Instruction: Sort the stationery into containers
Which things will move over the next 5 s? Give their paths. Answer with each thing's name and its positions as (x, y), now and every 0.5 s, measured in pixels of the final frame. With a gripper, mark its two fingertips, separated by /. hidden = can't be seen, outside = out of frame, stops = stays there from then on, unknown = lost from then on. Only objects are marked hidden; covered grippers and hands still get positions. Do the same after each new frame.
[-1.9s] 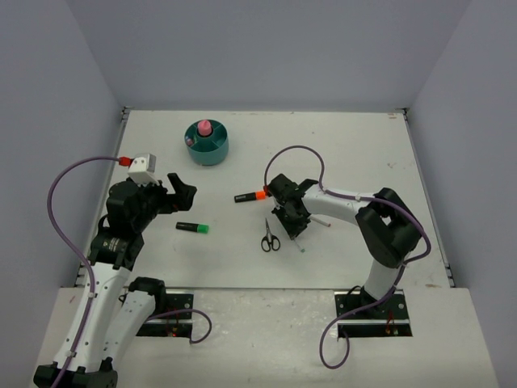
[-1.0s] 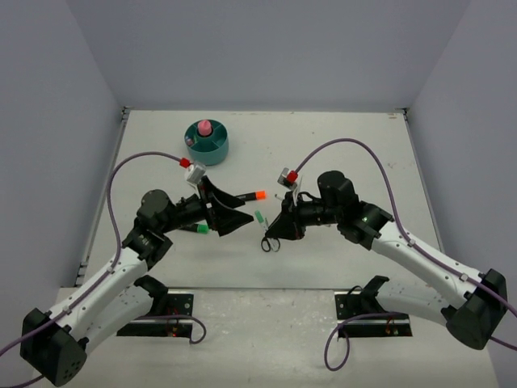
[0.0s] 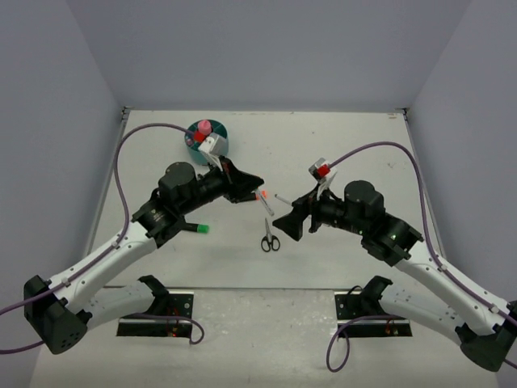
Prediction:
white pen with light green cap: (262, 198) (240, 144) (225, 121) hidden (201, 109) (203, 111) stops
robot's left gripper: (261, 179)/(262, 179) (236, 126)/(237, 126) (223, 103)/(225, 103) (214, 79)/(215, 79) (198, 90)/(199, 90) (202, 93)/(203, 93) (203, 94)/(205, 94) stops
robot's right gripper: (274, 221)/(292, 203) (297, 209)/(323, 201) (300, 207)/(328, 204) (304, 206)/(332, 204) stops

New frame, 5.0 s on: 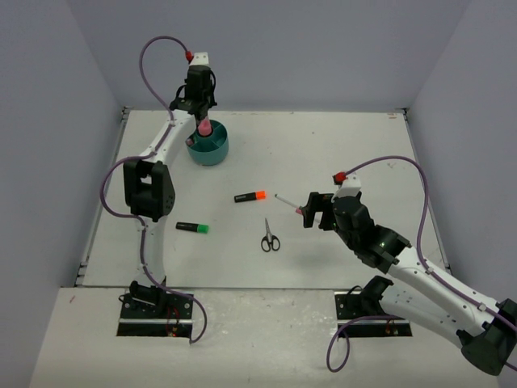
white pen with light green cap: (205, 112) (205, 113) (202, 100) (200, 91) (200, 91) (201, 94) (218, 92) (223, 107) (222, 137) (221, 133) (213, 110)
robot's left gripper: (204, 98)/(206, 97) (204, 98)/(206, 98) (200, 84)/(201, 84) (195, 75)/(196, 75) (195, 75)/(196, 75) (197, 78)/(198, 78) (221, 77)/(223, 76) (218, 105)/(219, 105) (221, 123)/(223, 123) (220, 121)/(221, 121) (205, 90)/(207, 89)

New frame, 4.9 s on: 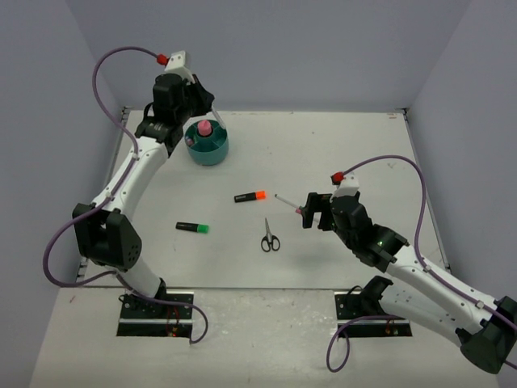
white pen with light green cap: (215, 112) (203, 99) (202, 110) (198, 130) stops
white pen with pink cap: (313, 218) (313, 218) (313, 218) (313, 218) (313, 218) (313, 218) (313, 218) (308, 224) (284, 219) (270, 232) (270, 232)
white pen with dark green cap: (289, 203) (289, 203) (289, 203) (289, 203) (289, 203) (289, 203) (289, 203) (296, 193) stops
robot's left gripper: (210, 97)/(211, 96) (198, 80)/(199, 80) (199, 98)/(201, 98) (188, 106)/(210, 101) (165, 116)/(190, 105) (170, 178)/(197, 176) (171, 184)/(198, 184) (171, 184)/(197, 184) (204, 185)/(222, 189) (262, 193)/(268, 208) (277, 206)/(277, 206)
robot's right gripper: (303, 210)/(331, 208) (303, 210)/(331, 208) (303, 210)/(331, 208) (302, 210)/(331, 208) (299, 214)/(326, 210) (303, 216)/(322, 208) (311, 220)/(320, 216) (309, 223)/(311, 222) (281, 219)/(283, 218) (272, 230)/(273, 228) (273, 230)/(274, 228)

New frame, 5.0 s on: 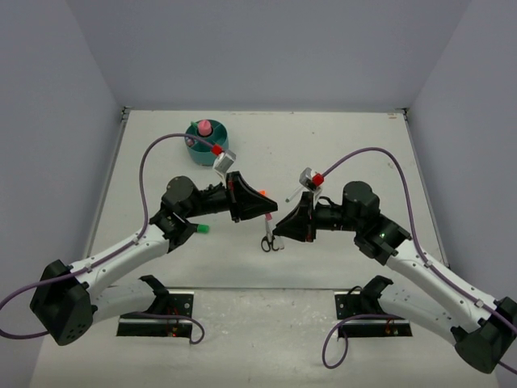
white pen with pink cap: (270, 232) (276, 214) (223, 103) (210, 112) hidden (196, 124) stops
white pen with dark green cap: (298, 190) (298, 190) (298, 190) (298, 190) (298, 190) (298, 190) (298, 190) (298, 190) (298, 191) (298, 193) (278, 212)
robot's left gripper: (277, 206)/(277, 206) (277, 186)/(278, 186) (217, 83)/(218, 83) (203, 91)/(204, 91) (190, 107)/(201, 103) (167, 80)/(192, 66) (153, 155)/(179, 149) (160, 179)/(188, 175) (159, 179)/(188, 176) (166, 178)/(193, 177) (218, 194)/(229, 197)
robot's right gripper: (273, 230)/(274, 227) (274, 228)/(286, 207) (300, 210)/(325, 199) (291, 219)/(313, 207) (290, 220)/(312, 206) (289, 210)/(314, 208) (285, 185)/(303, 193) (293, 192)/(297, 194) (295, 198)/(299, 200) (297, 205)/(299, 206) (283, 217)/(286, 217)

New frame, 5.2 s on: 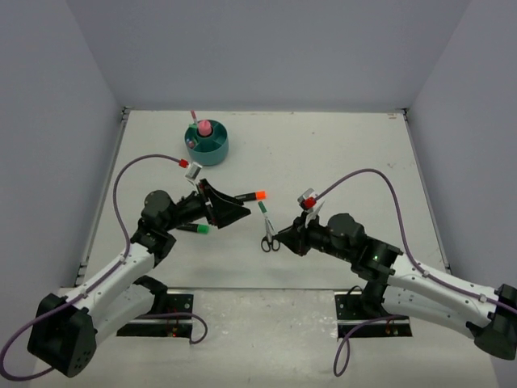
white pen with dark green cap: (268, 221) (269, 205) (270, 188) (271, 179) hidden hidden hidden hidden (198, 131) stops
robot's left gripper: (242, 202)/(249, 210) (266, 212)/(269, 221) (271, 208)/(271, 209) (238, 100)/(239, 99) (202, 91)/(203, 91) (196, 101)/(197, 100) (191, 113)/(203, 111) (169, 81)/(198, 70) (140, 155)/(170, 149) (161, 192)/(189, 191) (172, 193)/(199, 194)
robot's right gripper: (276, 235)/(278, 233) (272, 239)/(273, 237) (272, 241)/(277, 232) (281, 226)/(307, 217) (284, 231)/(311, 223) (284, 230)/(311, 222) (284, 230)/(311, 222) (283, 233)/(310, 225) (270, 234)/(295, 223) (243, 214)/(270, 206) (257, 194)/(284, 198)

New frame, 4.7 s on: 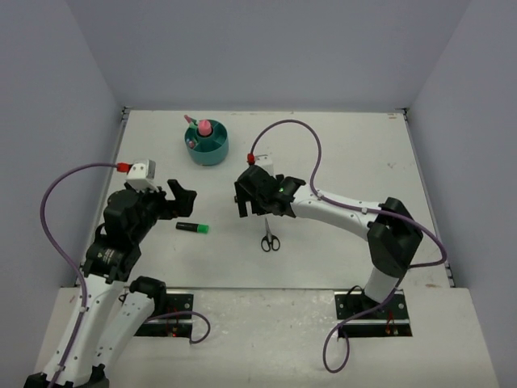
black highlighter with green cap: (192, 228) (192, 228) (192, 228) (192, 229) (201, 229) (219, 225) (225, 220) (232, 222) (245, 240) (255, 252) (256, 247)
robot's left gripper: (167, 192)/(194, 192) (169, 198)/(196, 192) (174, 223)/(191, 202) (182, 234)/(191, 223) (187, 231)/(191, 225) (214, 222)/(219, 217) (220, 216)/(224, 211) (214, 216)/(231, 201) (239, 218)/(242, 240) (249, 236)/(245, 256) (249, 244)/(249, 246)
robot's right gripper: (245, 209)/(273, 203) (265, 202)/(292, 207) (279, 204)/(306, 209) (287, 203)/(316, 207) (279, 211)/(306, 211) (233, 243)/(249, 233) (225, 234)/(231, 232) (231, 234)/(233, 232) (268, 263)/(268, 260) (266, 267)/(267, 263) (266, 261)/(266, 258)

